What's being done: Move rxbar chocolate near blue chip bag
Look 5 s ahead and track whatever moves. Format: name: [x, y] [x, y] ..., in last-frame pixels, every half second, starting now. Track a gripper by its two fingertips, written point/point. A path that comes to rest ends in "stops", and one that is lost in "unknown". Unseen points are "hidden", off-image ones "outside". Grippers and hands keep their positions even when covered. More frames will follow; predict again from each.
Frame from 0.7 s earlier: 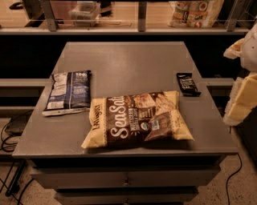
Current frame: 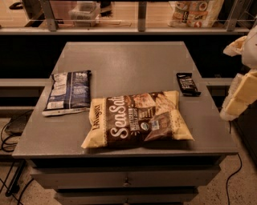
black RXBAR chocolate bar: [188, 84] [188, 84] [188, 84] [188, 84] [188, 84] [188, 84] [188, 84] [188, 85] [186, 86] [184, 81] [179, 66]
white robot gripper with yellow fingers: [224, 117]/[224, 52] [213, 104]/[216, 47] [206, 99]/[212, 47] [197, 97]/[208, 48] [187, 94]/[202, 52] [182, 94]/[198, 58] [181, 96]/[195, 66] [180, 97]/[191, 73] [180, 95]/[188, 77] [179, 89]/[184, 74] [176, 74]/[180, 58]

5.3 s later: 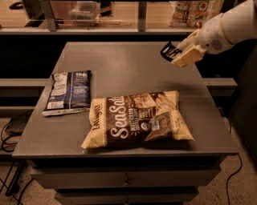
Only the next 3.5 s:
black RXBAR chocolate bar: [176, 56] [166, 39] [161, 37] [129, 38] [100, 50] [83, 62] [82, 70] [82, 75]
white robot gripper with yellow fingers: [173, 64]/[177, 47] [164, 48]/[168, 30] [160, 46]/[164, 28] [128, 48]/[131, 30] [100, 60]/[103, 42] [83, 71]/[86, 54] [82, 77]/[85, 62] [81, 82]/[85, 66]

